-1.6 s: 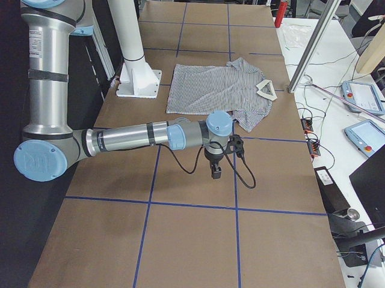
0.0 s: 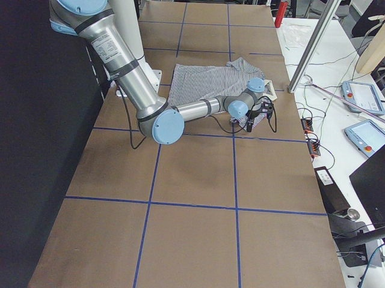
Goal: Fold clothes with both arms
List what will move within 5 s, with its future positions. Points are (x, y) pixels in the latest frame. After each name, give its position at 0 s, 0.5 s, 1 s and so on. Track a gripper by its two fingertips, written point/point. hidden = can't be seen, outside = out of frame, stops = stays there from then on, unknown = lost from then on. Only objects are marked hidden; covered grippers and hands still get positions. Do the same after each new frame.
robot's left gripper: outside outside outside outside outside outside outside outside outside (229, 24)/(230, 26) (240, 44)/(242, 48)
robot's right gripper: (251, 122)/(249, 132) (250, 126)/(248, 134) (249, 129)/(248, 135) (249, 131)/(248, 134) (250, 126)/(250, 126) (249, 107)/(249, 107) (250, 100)/(250, 100) (249, 98)/(249, 98) (250, 87)/(248, 95) (247, 87)/(244, 98) (239, 92)/(235, 105)

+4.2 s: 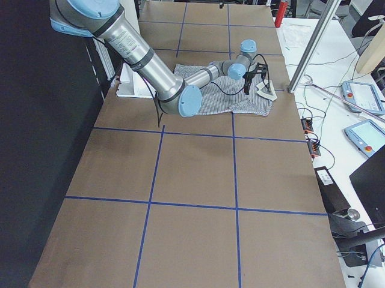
robot's left gripper: (222, 9)/(221, 11) (234, 34)/(236, 37) (241, 51)/(243, 55) (240, 56)/(241, 60) (240, 57)/(242, 61) (240, 59)/(241, 61) (243, 60)/(243, 60) (245, 66)/(245, 66) (244, 72)/(244, 72) (244, 72)/(244, 73) (240, 67)/(243, 70)
robot's right gripper: (250, 84)/(247, 95) (244, 90)/(241, 102) (234, 94)/(231, 107) (232, 96)/(228, 110) (232, 96)/(228, 110) (232, 96)/(228, 109) (231, 96)/(228, 109) (231, 96)/(227, 110) (231, 97)/(228, 110) (228, 92)/(225, 106) (206, 84)/(201, 97)

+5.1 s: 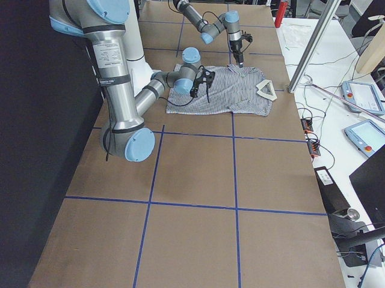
robot's left gripper: (239, 66)/(241, 69) (233, 62)/(236, 65) (233, 62)/(236, 64) (233, 62)/(236, 64) (233, 62)/(236, 64) (233, 62)/(235, 64) (233, 61)/(235, 64) (221, 59)/(223, 62) (189, 60)/(191, 63) (179, 61)/(181, 66) (176, 63)/(178, 67)
robot's right gripper: (202, 84)/(197, 97) (182, 91)/(174, 100) (179, 102)/(172, 109) (175, 108)/(168, 115) (170, 109)/(164, 116) (169, 111)/(165, 115) (168, 113)/(168, 113) (170, 109)/(170, 109) stops

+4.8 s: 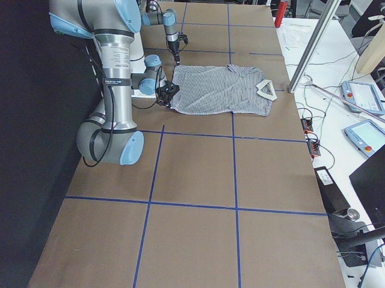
striped polo shirt: (220, 90) (220, 90) (220, 90) (218, 89) (213, 88) (211, 87) (218, 88) (224, 89) (226, 90) (228, 90) (230, 90)
robot's left gripper: (177, 62)/(179, 66) (176, 64)/(178, 67) (176, 65)/(177, 67) (177, 65)/(177, 65) (169, 56)/(169, 56) (166, 50)/(166, 50) (191, 49)/(191, 49) (218, 53)/(218, 53) (232, 57)/(232, 58) (236, 58)/(236, 58) (238, 59)/(238, 59)
robot's right gripper: (170, 107)/(170, 108) (170, 108)/(170, 108) (170, 108)/(169, 108) (170, 108)/(169, 108) (161, 103)/(161, 103) (165, 97)/(165, 97) (188, 93)/(188, 93) (215, 99)/(215, 99) (235, 104)/(234, 104) (244, 105)/(244, 105) (246, 105)/(246, 105)

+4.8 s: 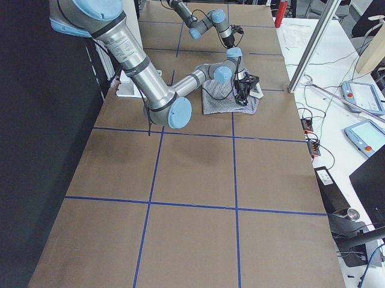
robot's left gripper: (237, 59)/(237, 59) (239, 58)/(239, 58) (239, 57)/(239, 57) (240, 55)/(240, 55) (240, 53)/(240, 54) (241, 54)/(241, 54) (241, 55)/(241, 55) (241, 56)/(241, 56) (241, 54)/(242, 55) (239, 51)/(240, 52) (238, 51)/(239, 52)
robot's right gripper: (246, 104)/(246, 105) (247, 106)/(247, 106) (248, 106)/(248, 106) (248, 104)/(248, 104) (247, 104)/(246, 104) (248, 105)/(247, 105) (247, 109)/(247, 109) (248, 107)/(246, 110) (246, 99)/(243, 103) (234, 96)/(229, 102) (226, 97)/(221, 103)

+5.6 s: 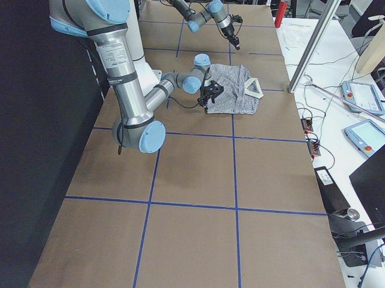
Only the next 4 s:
striped polo shirt: (232, 89) (232, 89) (232, 89) (229, 90) (224, 92) (215, 95) (203, 98) (192, 102) (188, 103)
robot's left gripper: (238, 50)/(239, 51) (238, 50)/(239, 50) (239, 49)/(240, 50) (239, 49)/(240, 50) (238, 50)/(239, 50) (226, 54)/(227, 54) (208, 63)/(210, 64) (192, 70)/(194, 72) (190, 71)/(192, 73)
robot's right gripper: (213, 103)/(207, 109) (212, 106)/(206, 111) (212, 109)/(205, 115) (209, 112)/(208, 113) (201, 107)/(200, 108) (163, 101)/(163, 102) (158, 96)/(153, 100) (176, 90)/(164, 97) (178, 90)/(167, 98)

